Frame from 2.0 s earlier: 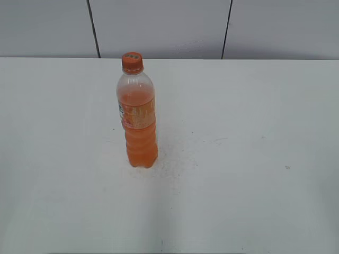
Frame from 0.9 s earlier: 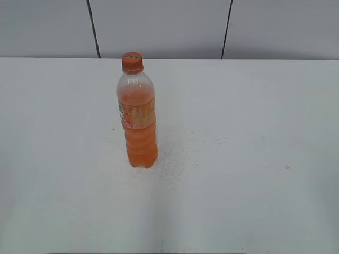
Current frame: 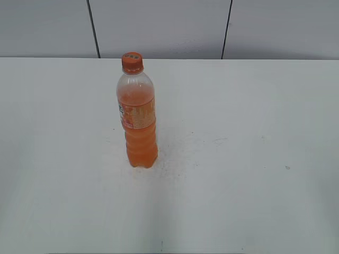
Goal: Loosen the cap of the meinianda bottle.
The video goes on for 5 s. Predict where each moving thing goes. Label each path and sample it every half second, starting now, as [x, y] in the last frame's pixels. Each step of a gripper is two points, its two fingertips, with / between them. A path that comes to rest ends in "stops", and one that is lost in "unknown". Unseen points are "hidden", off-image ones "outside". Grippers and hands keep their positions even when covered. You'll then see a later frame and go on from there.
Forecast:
orange soda bottle: [138, 117] [138, 117] [138, 117] [138, 117] [138, 117] [138, 117] [141, 117] [167, 128] [183, 134] stops
orange bottle cap: [132, 61] [132, 61] [132, 61] [132, 61] [132, 61] [132, 61] [136, 60] [167, 71] [186, 79] stops
robot's left gripper: outside outside outside/[1, 22] [53, 81]/[57, 93] [109, 118]/[111, 136] [139, 119]/[140, 139] [148, 121]/[149, 136] [178, 134]/[179, 151] [189, 138]/[191, 156] stops
robot's right gripper: outside outside outside outside outside outside outside outside outside outside [215, 52]/[235, 46]

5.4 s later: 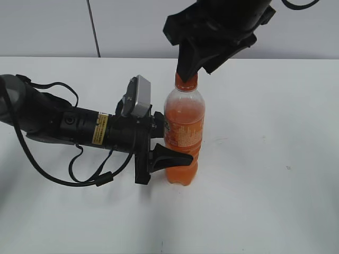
robot's right gripper: [184, 75]/[204, 68] [177, 82]/[199, 75] [177, 85]/[193, 79] [188, 89]/[187, 75] [192, 89]/[185, 74] [192, 79]/[183, 49] [183, 59]/[212, 49] [176, 76]/[203, 68] [181, 79]/[194, 72] [190, 83]/[185, 68] [193, 85]/[183, 60]

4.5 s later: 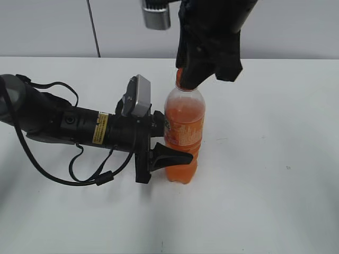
robot's right gripper: [189, 83]/[185, 68] [193, 85]/[184, 61] [181, 56]/[204, 36] [176, 72]/[203, 65] [180, 76]/[195, 72] [189, 82]/[185, 67] [191, 87]/[185, 60] [183, 49]/[205, 40] [174, 76]/[197, 70] [182, 81]/[191, 71] [191, 82]/[184, 68]

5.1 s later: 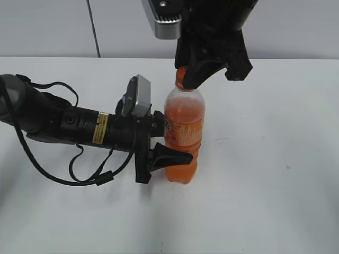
robot's right gripper: [191, 82]/[184, 68] [190, 71]/[187, 39] [176, 63]/[203, 55] [178, 79]/[199, 71] [184, 82]/[189, 70] [189, 83]/[184, 68] [183, 64]/[191, 37] [172, 71]/[201, 65] [179, 77]/[195, 73] [190, 81]/[189, 66] [220, 28]/[228, 14]

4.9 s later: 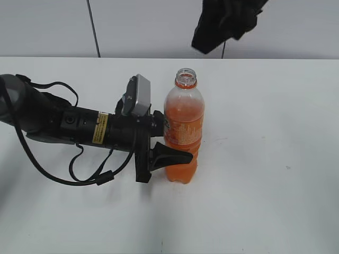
orange bottle cap: hidden hidden [293, 114] [268, 139] stops
robot's left gripper: [188, 136]/[191, 153] [188, 136]/[191, 153] [189, 136]/[191, 153] [189, 136]/[191, 153] [189, 136]/[191, 153] [153, 140]/[150, 163] [24, 54]/[43, 64] outside/[4, 54] outside outside outside
robot's right gripper: [204, 45]/[208, 29] [320, 22]/[336, 19] [286, 117]/[299, 116] [262, 137]/[273, 136] [262, 138]/[283, 134] [265, 125]/[288, 120] [286, 64]/[311, 57] outside outside outside outside

